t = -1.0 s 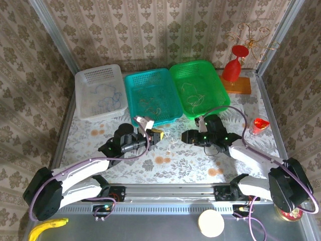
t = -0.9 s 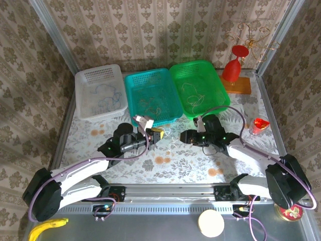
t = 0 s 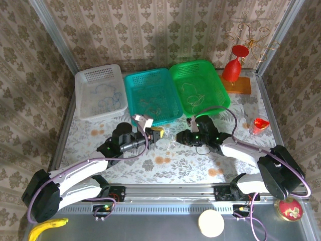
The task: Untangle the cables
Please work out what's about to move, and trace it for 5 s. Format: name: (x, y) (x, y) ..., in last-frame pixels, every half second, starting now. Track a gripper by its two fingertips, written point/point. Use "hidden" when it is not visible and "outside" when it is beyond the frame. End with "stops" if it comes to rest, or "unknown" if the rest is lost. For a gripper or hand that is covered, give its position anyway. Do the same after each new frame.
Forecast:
white cable: (170, 138) (169, 132) (169, 126) (170, 113) (169, 115) (168, 115) (168, 119) (167, 118) (166, 117) (167, 116) (173, 107)
robot's left gripper: (163, 130)/(163, 130) (162, 132)/(162, 132) (160, 137)/(161, 138) (158, 135)/(164, 140) (156, 135)/(165, 141) (155, 135)/(165, 142) (156, 131)/(166, 142) (160, 129)/(169, 142) (162, 130)/(169, 141) (166, 130)/(171, 137) (168, 133)/(169, 134)
robot's right gripper: (175, 139)/(177, 139) (183, 124)/(183, 124) (187, 95)/(188, 95) (186, 93)/(186, 93) (187, 88)/(188, 88) (188, 85)/(188, 85) (187, 87)/(187, 87) (187, 87)/(187, 87) (186, 87)/(187, 87) (186, 87)/(186, 87) (197, 75)/(198, 75)

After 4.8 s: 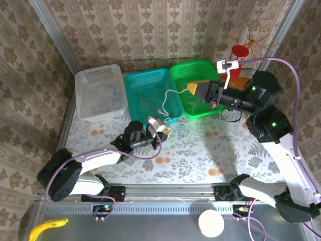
white cable: (168, 112) (182, 96) (196, 83) (198, 82) (197, 71) (203, 54) (192, 66) (199, 91) (194, 101) stops
robot's left gripper: (170, 132)/(170, 132) (160, 143)/(160, 143) (153, 144)/(153, 144) (150, 144)/(150, 144) (153, 132)/(160, 138) (153, 125)/(166, 135) (150, 125)/(163, 135) (149, 125)/(163, 135) (138, 116)/(154, 121) (84, 106)/(104, 103) (95, 119)/(113, 118)
robot's right gripper: (189, 85)/(189, 85) (220, 49)/(220, 49) (254, 26)/(255, 26) (267, 18)/(267, 18) (240, 9)/(240, 9) (228, 2)/(228, 2) (222, 11)/(222, 12) (203, 60)/(204, 60) (200, 67)/(214, 71) (214, 108)/(231, 111) (217, 114)/(235, 116)

